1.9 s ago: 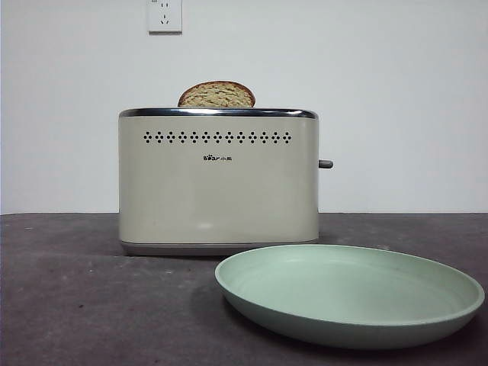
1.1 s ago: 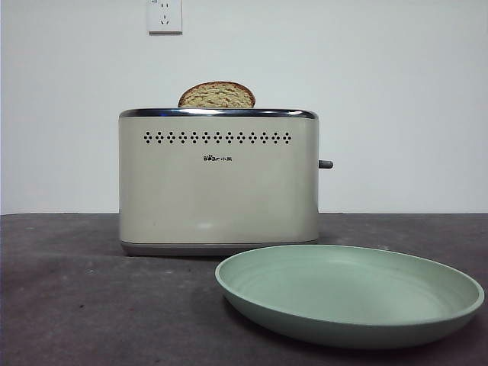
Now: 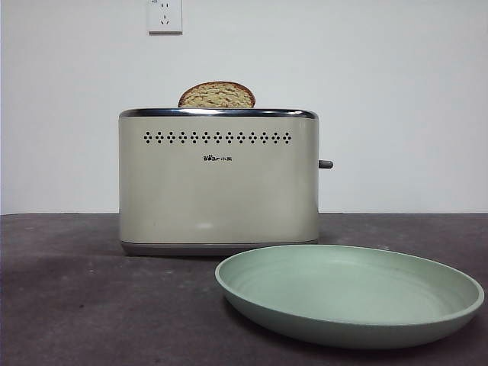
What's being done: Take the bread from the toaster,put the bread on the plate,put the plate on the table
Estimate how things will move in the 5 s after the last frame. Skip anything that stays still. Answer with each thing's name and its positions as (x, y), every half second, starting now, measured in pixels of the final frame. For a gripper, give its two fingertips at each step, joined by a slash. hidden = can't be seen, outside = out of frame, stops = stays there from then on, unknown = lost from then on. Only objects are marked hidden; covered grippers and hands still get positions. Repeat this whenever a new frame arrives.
slice of bread: (217, 125) (217, 125) (217, 125) (217, 125) (217, 125) (217, 124) (216, 90) (195, 9) hidden (82, 7) (64, 35)
left gripper: outside outside (115, 10)/(140, 1) (172, 54)/(203, 28) (197, 93)/(223, 77) (214, 101)/(220, 100) (212, 67)/(217, 66) outside outside outside outside
right gripper: outside outside outside outside outside outside outside (477, 11)/(486, 33) (434, 116)/(476, 138) (411, 226)/(452, 238) (407, 270)/(427, 275)

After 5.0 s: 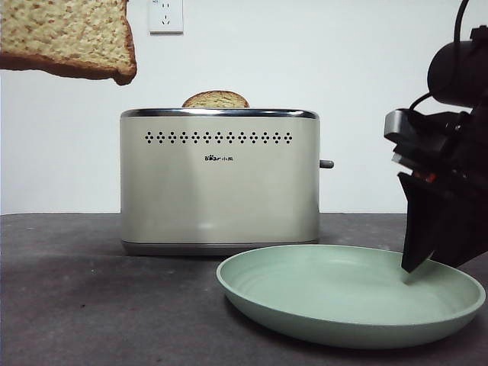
slice of bread: (64, 35) (76, 24) (191, 3) (194, 60) (208, 110) (216, 146) (220, 211) (233, 279) (232, 289) stops
light green plate: (349, 295) (343, 294) (285, 199) (229, 156) (211, 150) (216, 159) (219, 217) (235, 284) (235, 295) stops
left gripper: outside outside outside (187, 19)/(197, 8) (187, 74)/(219, 32) (198, 82)/(232, 31) outside outside outside outside outside
right gripper: (406, 270)/(427, 275) (409, 275)/(420, 276) (362, 178)/(375, 180) (326, 147)/(339, 149) (312, 137)/(326, 140) (314, 143)/(328, 145) (314, 186)/(327, 188) (320, 257)/(333, 258) (318, 256)/(349, 267) (337, 31)/(369, 53) outside

